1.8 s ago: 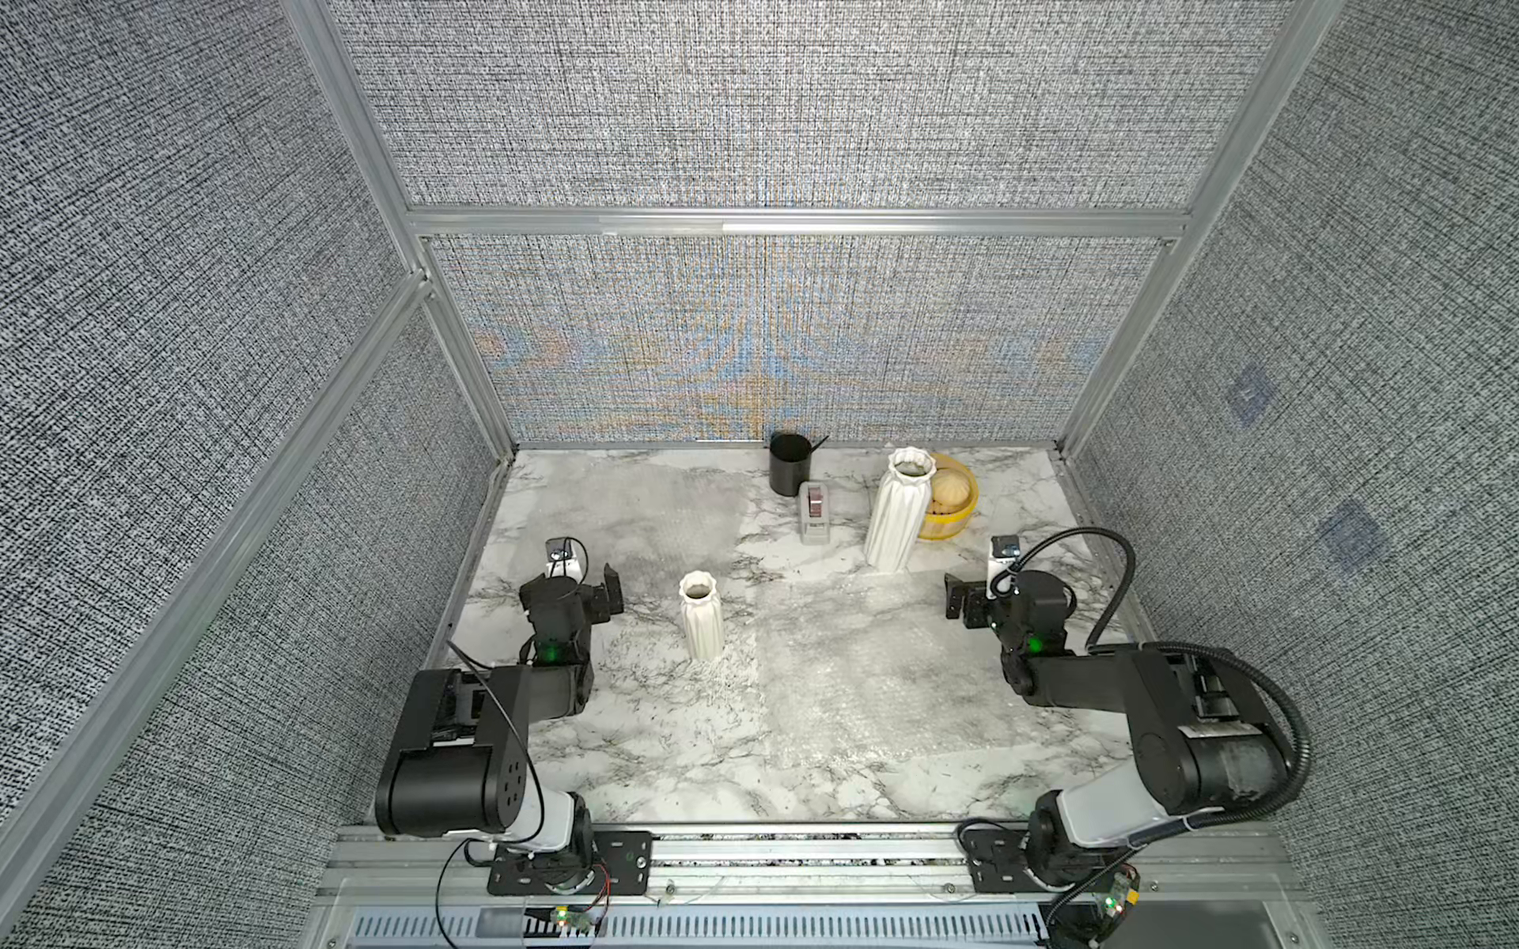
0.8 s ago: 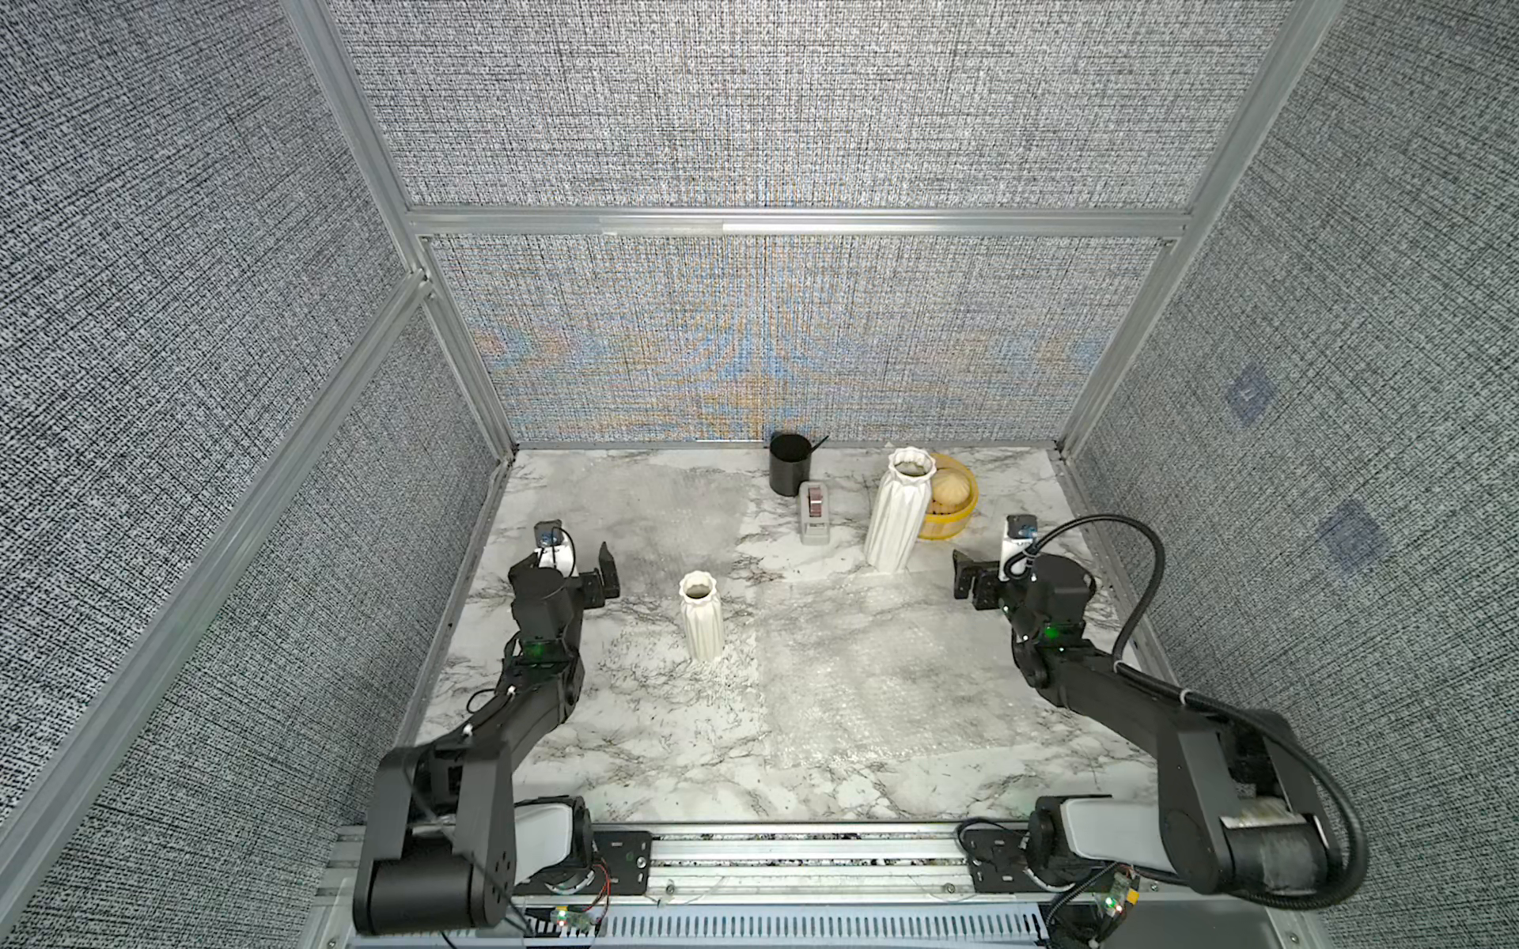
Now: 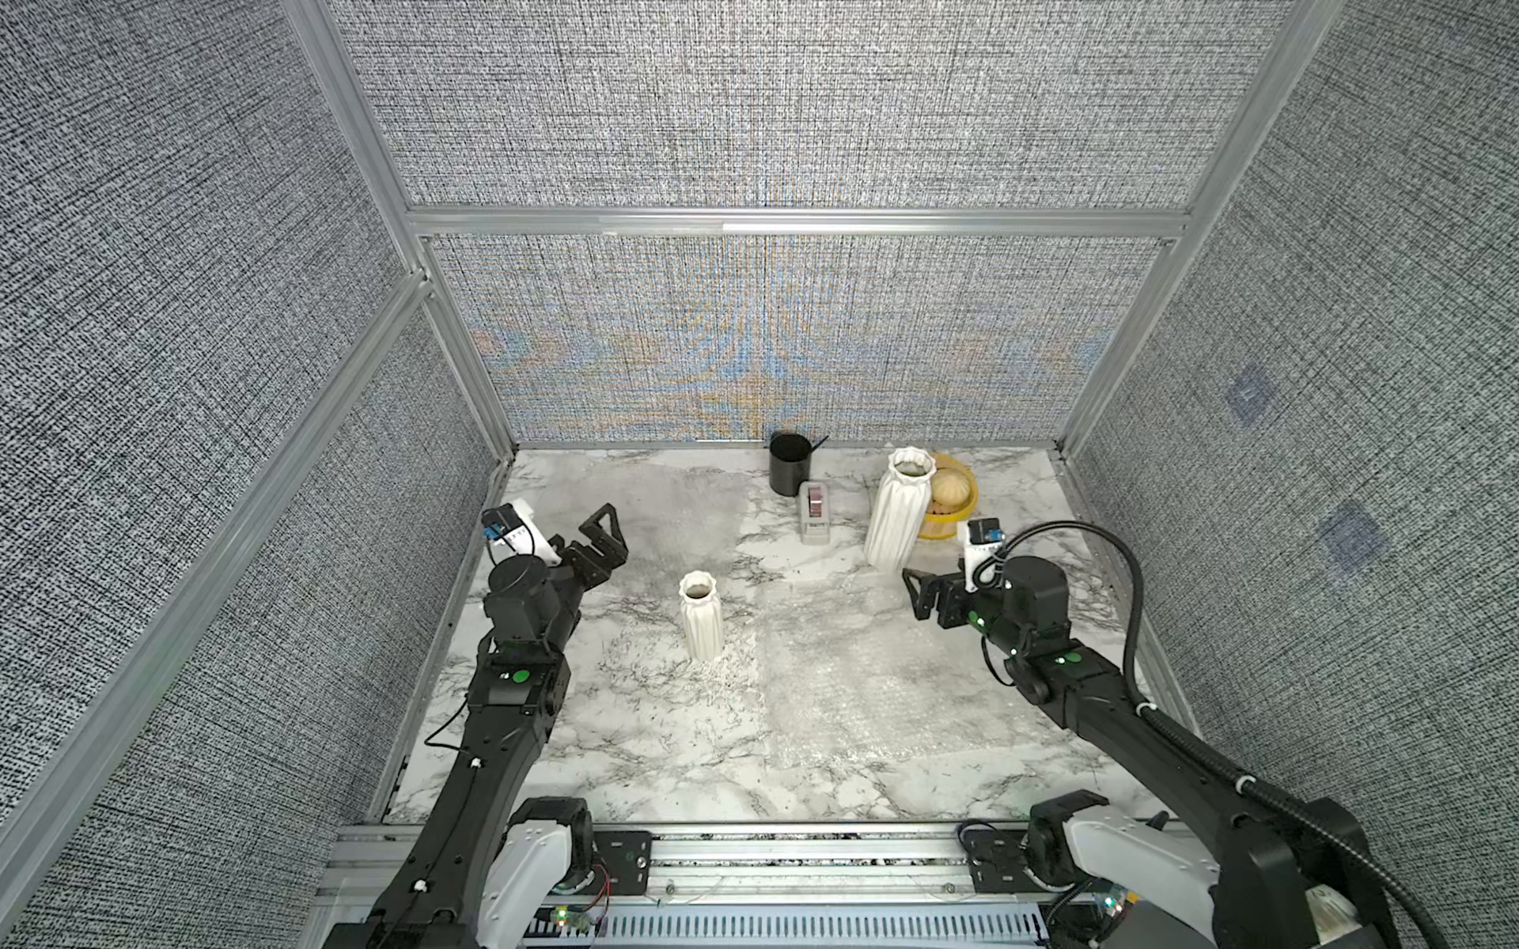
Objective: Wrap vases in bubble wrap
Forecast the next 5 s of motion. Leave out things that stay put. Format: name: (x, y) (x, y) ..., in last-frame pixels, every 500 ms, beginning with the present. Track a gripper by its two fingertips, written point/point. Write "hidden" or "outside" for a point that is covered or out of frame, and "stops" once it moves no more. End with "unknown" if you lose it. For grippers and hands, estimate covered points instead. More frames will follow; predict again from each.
tall white ribbed vase: (900, 510) (899, 510) (897, 510) (892, 510) (884, 502) (872, 529) (842, 634) (820, 657) stops
robot's left gripper: (560, 535)/(608, 508) (664, 504)/(715, 490) (716, 488)/(770, 482) (720, 487)/(775, 483) (722, 479)/(778, 477) (684, 515)/(742, 511) (647, 602)/(706, 595) (640, 644)/(698, 633) (642, 657)/(698, 643) (642, 666)/(698, 653) (636, 687)/(691, 669)
robot's right gripper: (907, 570)/(960, 562) (897, 523)/(949, 511) (878, 505)/(926, 485) (872, 494)/(912, 474) (879, 465)/(915, 447) (854, 486)/(891, 476) (807, 596)/(847, 593) (787, 620)/(826, 619) (781, 630)/(820, 633) (781, 615)/(832, 616) (761, 666)/(810, 648)

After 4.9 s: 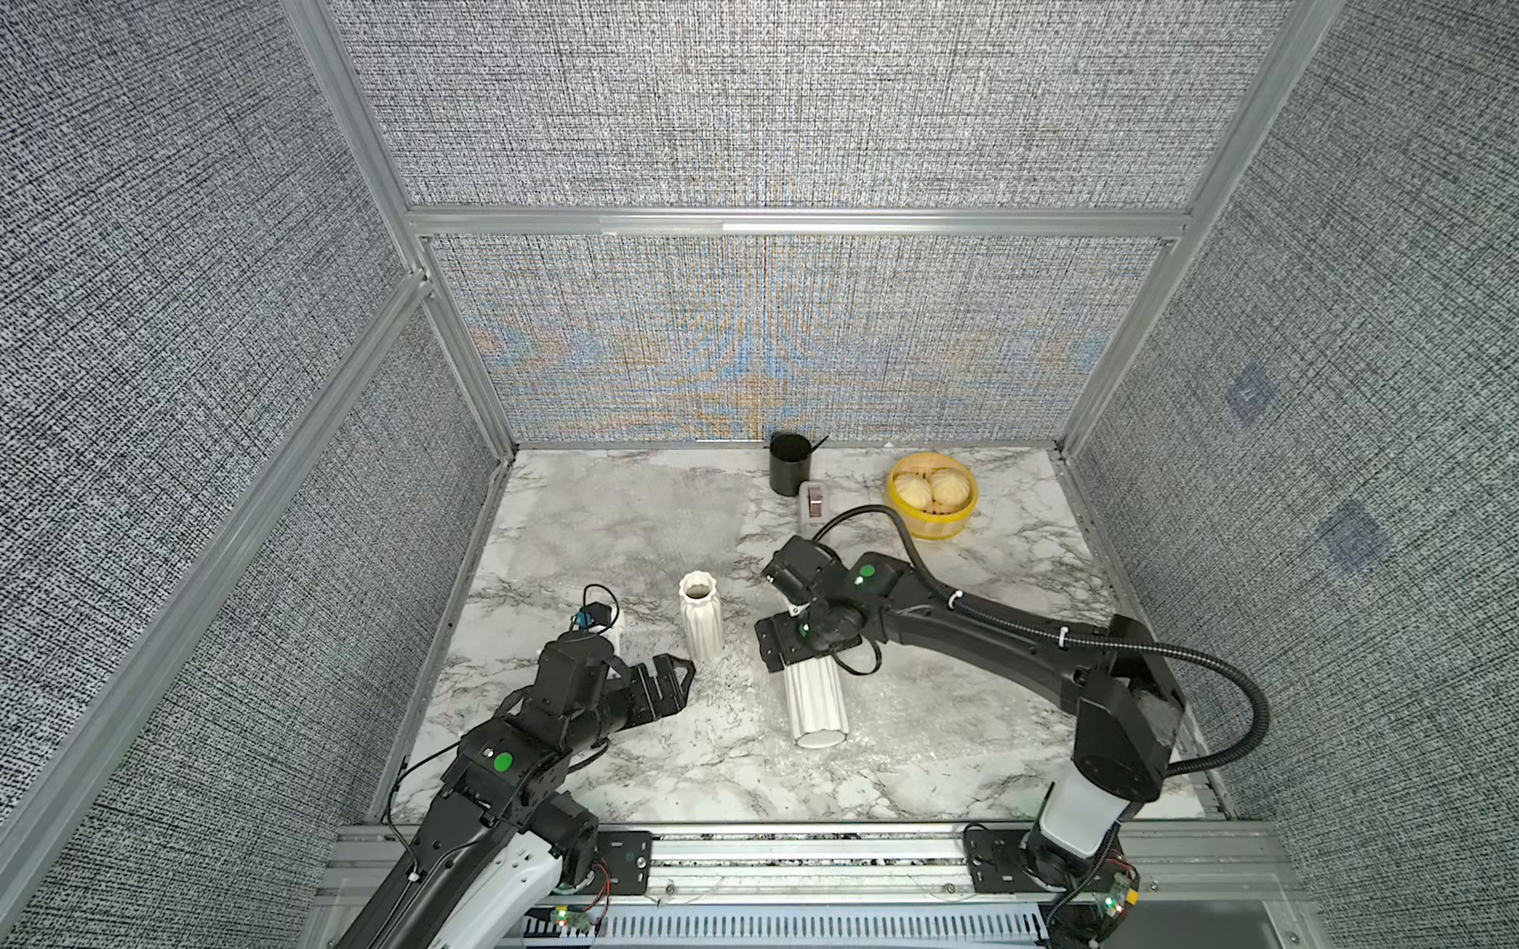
tall white ribbed vase: (814, 667) (814, 667) (814, 667) (815, 667) (817, 667) (823, 666) (834, 661) (849, 660) (858, 660) stops
clear bubble wrap sheet: (888, 664) (888, 664) (888, 664) (888, 664) (888, 661) (890, 653) (893, 647) (898, 642) stops
robot's left gripper: (638, 684)/(693, 667) (628, 696)/(683, 674) (624, 706)/(678, 680) (627, 709)/(681, 683) (636, 706)/(688, 678) (667, 702)/(714, 678) (722, 679)/(773, 662) (774, 656)/(820, 644) (787, 653)/(823, 644) (808, 634)/(844, 626) (813, 634)/(850, 627)
robot's right gripper: (765, 652)/(818, 635) (743, 703)/(775, 685) (756, 707)/(772, 695) (771, 706)/(773, 704) (784, 695)/(785, 694) (804, 684)/(805, 684) (825, 678)/(826, 678) (846, 677)/(847, 677) (860, 674)/(861, 674) (867, 666)/(868, 666) (875, 658)/(876, 658)

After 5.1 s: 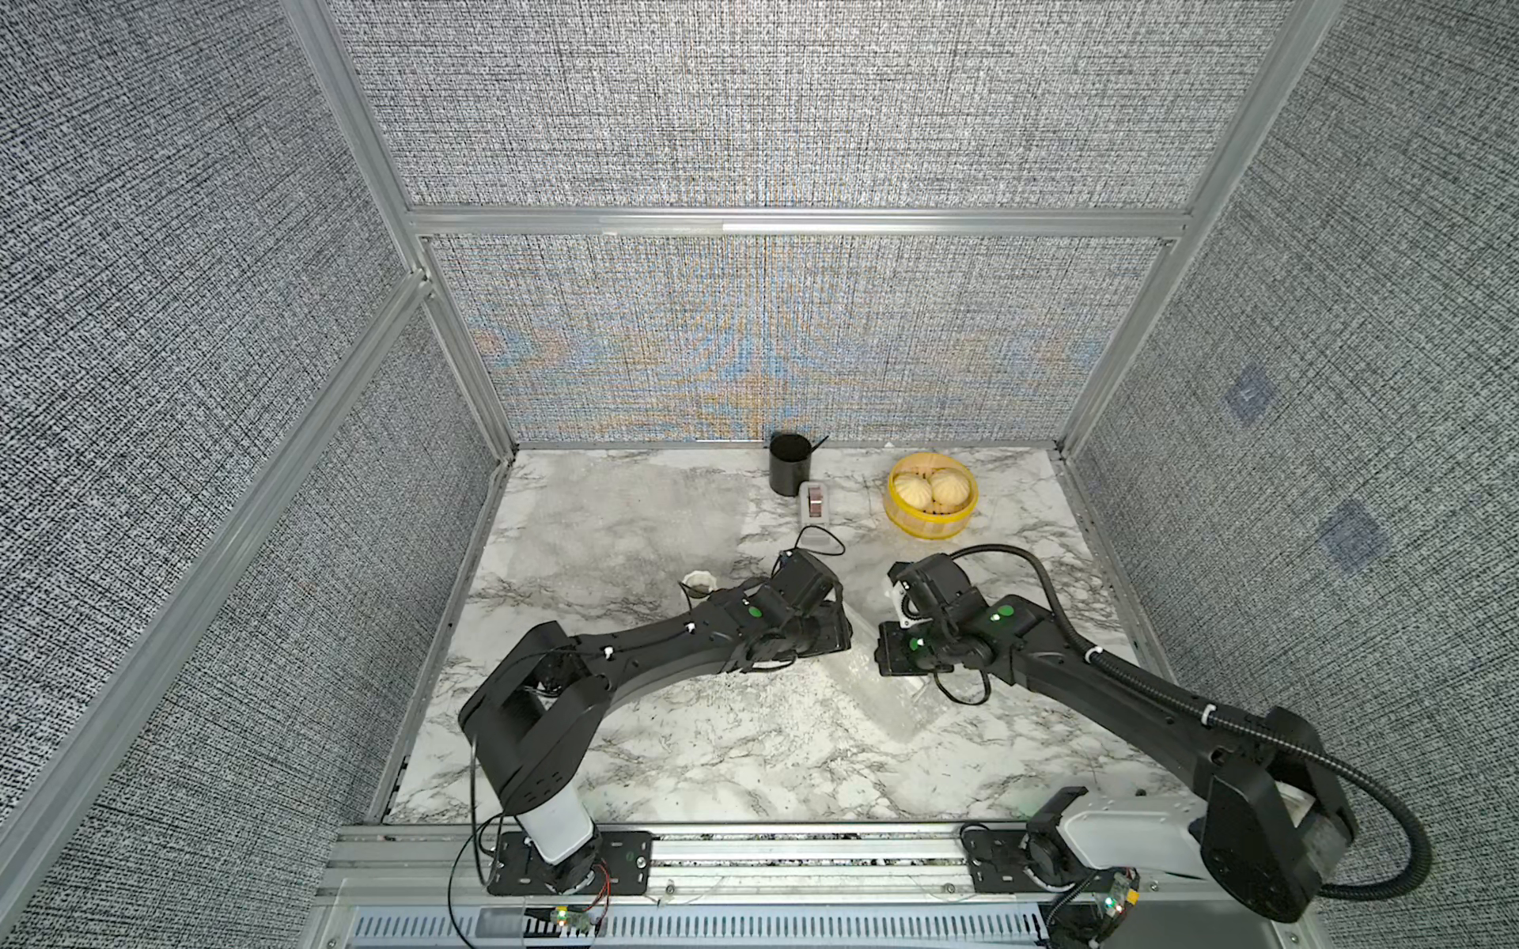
robot's left gripper: (813, 636)/(851, 628) (813, 622)/(852, 616) (799, 629)/(837, 619) (813, 620)/(850, 609) (817, 617)/(853, 607) (821, 616)/(857, 606) (829, 602)/(866, 592) (826, 619)/(863, 609) stops
robot's right gripper: (876, 657)/(877, 657) (881, 654)/(882, 654) (884, 645)/(885, 645) (886, 641)/(896, 641) (869, 639)/(894, 637) (859, 652)/(893, 646) (870, 665)/(913, 655) (857, 678)/(900, 671) (849, 682)/(889, 681) (856, 659)/(908, 654) (846, 663)/(888, 657)

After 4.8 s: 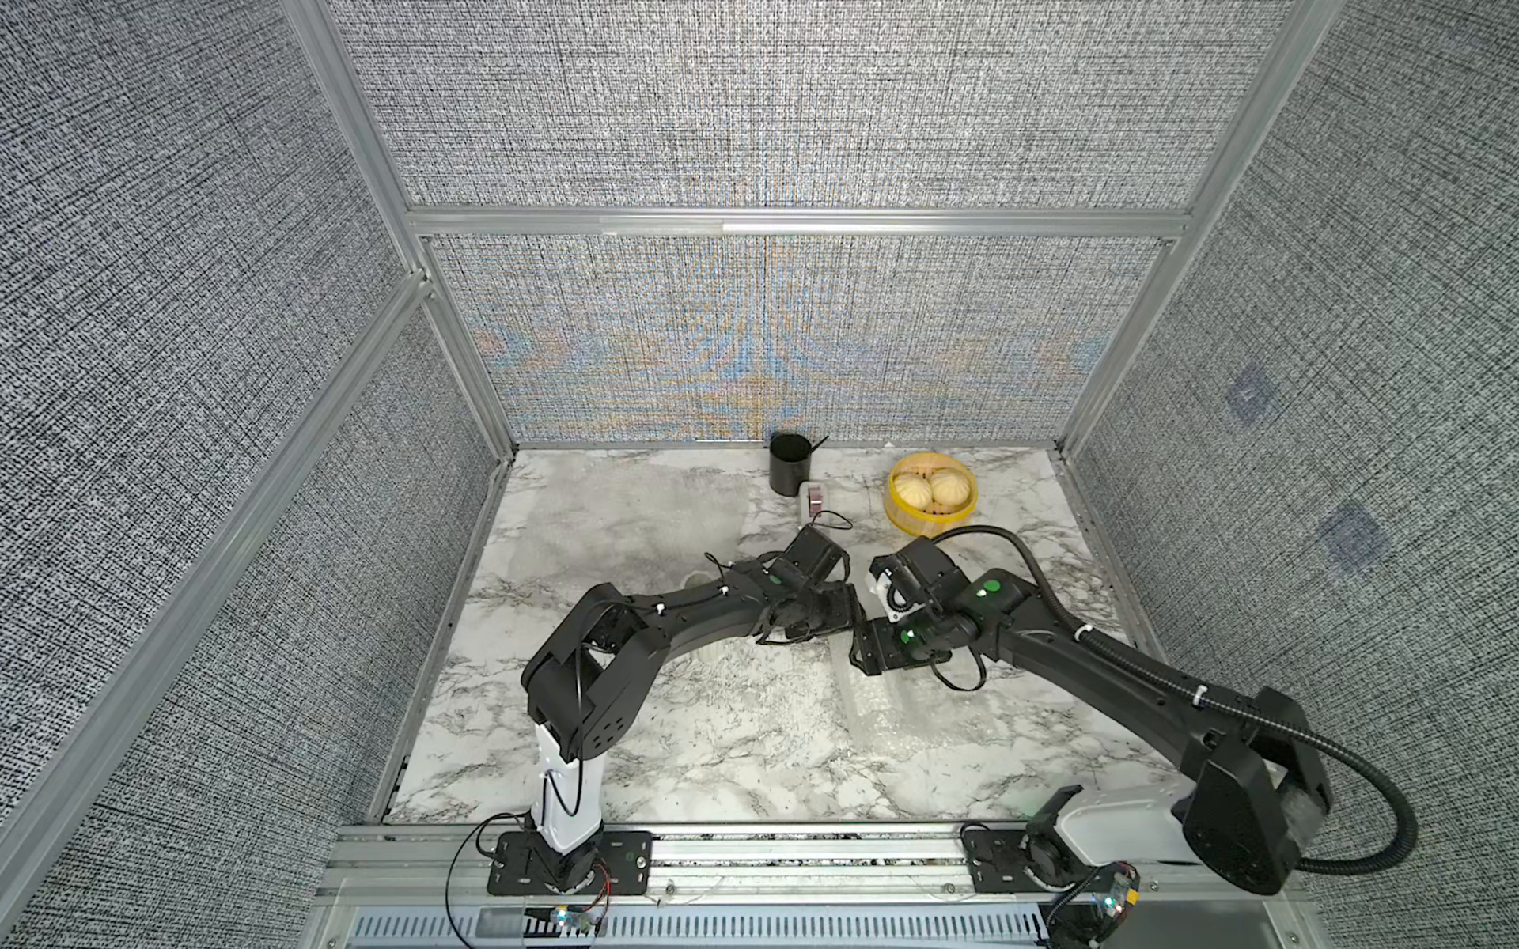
robot's left gripper: (827, 624)/(863, 616) (826, 623)/(862, 614) (820, 614)/(862, 603) (828, 624)/(869, 612) (831, 625)/(871, 614) (831, 624)/(872, 613) (831, 613)/(880, 601) (827, 612)/(880, 599) (849, 620)/(898, 609) stops
robot's right gripper: (852, 659)/(896, 652) (843, 675)/(889, 670) (850, 676)/(888, 678) (855, 671)/(888, 679) (856, 663)/(903, 664) (858, 664)/(892, 659) (870, 663)/(896, 662) (884, 659)/(909, 663) (905, 658)/(930, 663) (932, 648)/(961, 660) (935, 673)/(954, 683)

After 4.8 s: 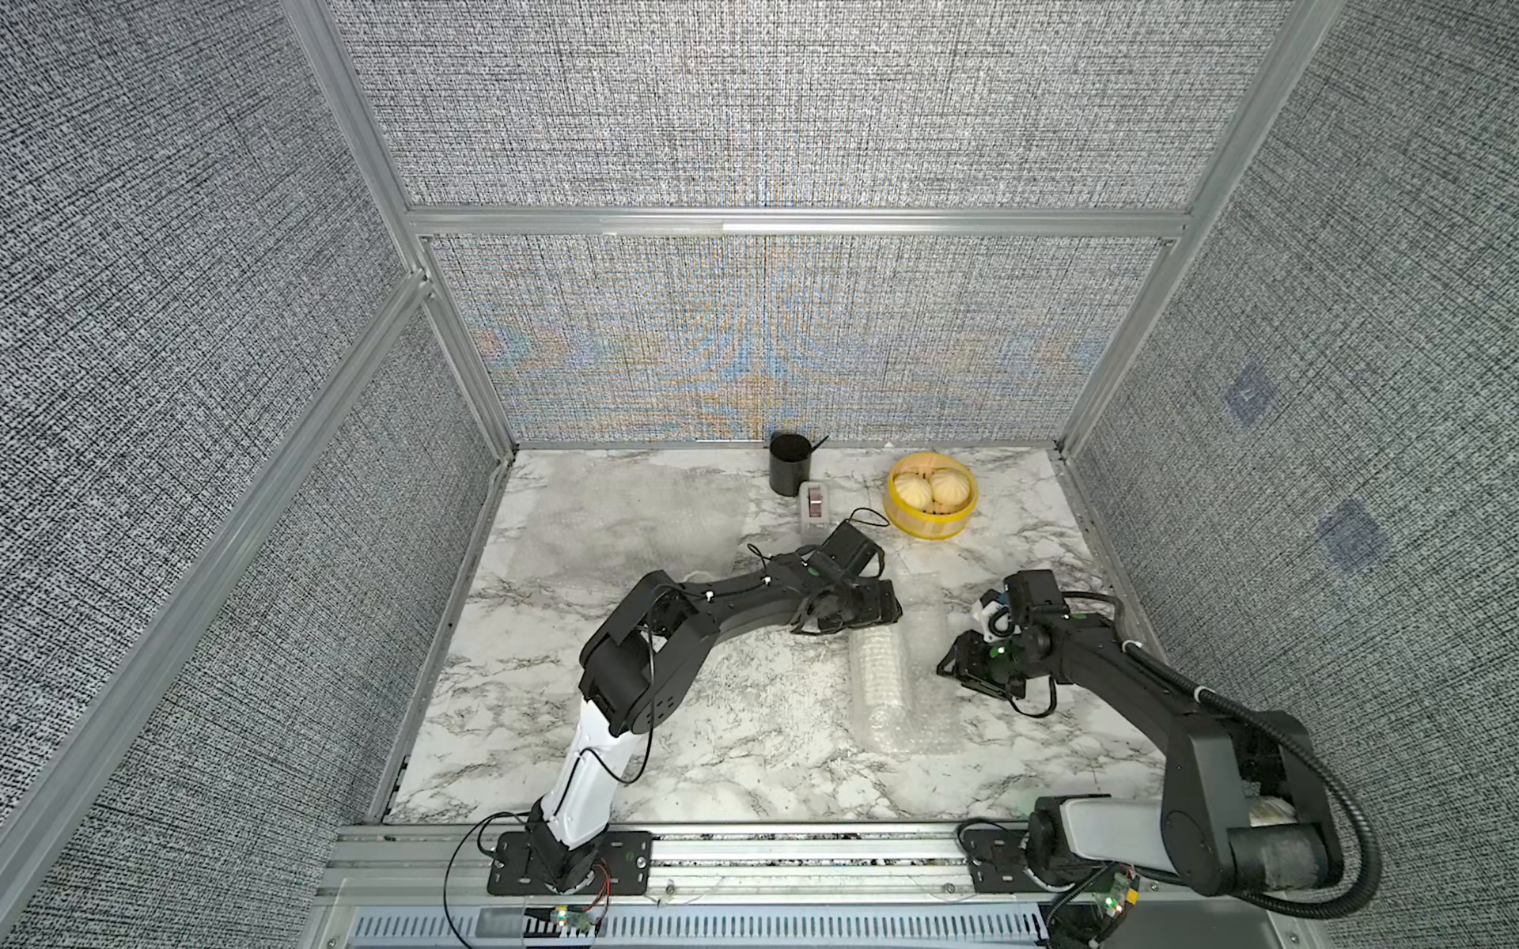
tall white ribbed vase: (881, 660) (878, 660) (878, 660) (866, 662) (854, 667) (854, 667) (847, 667) (837, 665) stops
clear bubble wrap sheet: (904, 664) (900, 664) (890, 664) (873, 664) (862, 667) (859, 667) (852, 668) (841, 669) stops
robot's left gripper: (853, 621)/(897, 614) (853, 622)/(896, 615) (853, 622)/(896, 615) (847, 624)/(890, 618) (834, 629)/(880, 621) (837, 625)/(890, 620) (825, 637)/(880, 634) (820, 638)/(874, 633) (823, 640)/(868, 637) stops
robot's right gripper: (937, 671)/(960, 681) (934, 678)/(945, 684) (925, 659)/(926, 659) (885, 662)/(886, 662) (880, 662)/(881, 662) (880, 662)/(880, 662) (869, 656)/(869, 656) (853, 658)/(853, 658) (849, 658)/(849, 658) (850, 654)/(859, 656) (870, 627)/(874, 629)

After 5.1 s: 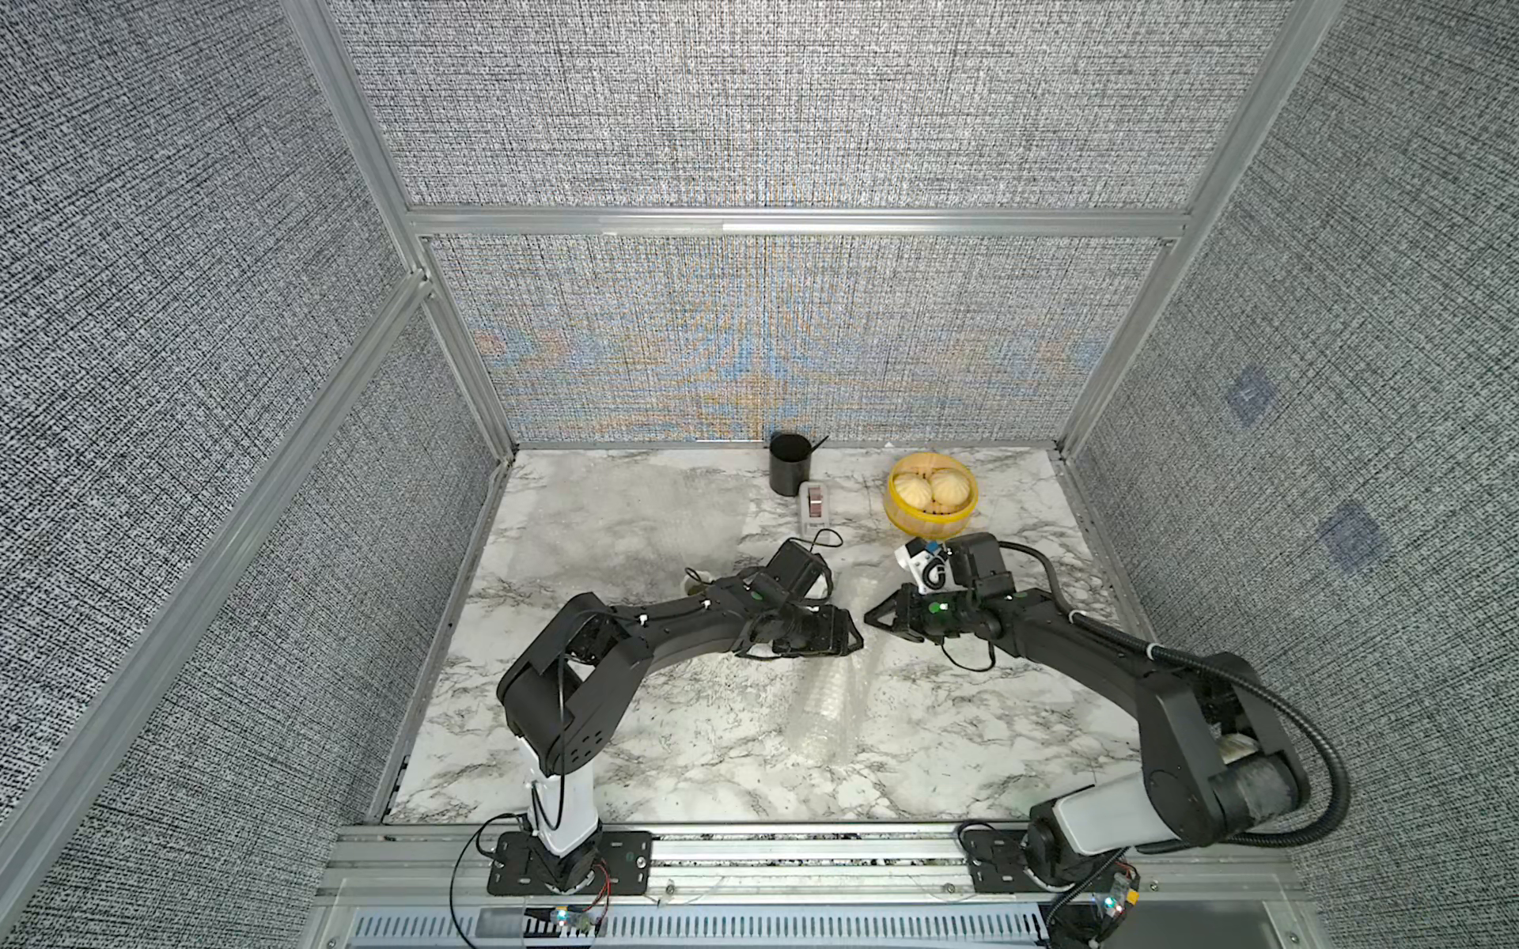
robot's left gripper: (826, 647)/(861, 646) (823, 639)/(870, 639) (819, 650)/(874, 643) (822, 665)/(869, 656) (819, 667)/(862, 664) (811, 670)/(853, 677) stops
robot's right gripper: (864, 618)/(867, 620) (855, 617)/(858, 618) (851, 619)/(853, 620) (850, 618)/(853, 619) (847, 597)/(861, 601) (835, 529)/(867, 541) (824, 489)/(845, 502) (814, 506)/(829, 517) (810, 511)/(821, 520) stops

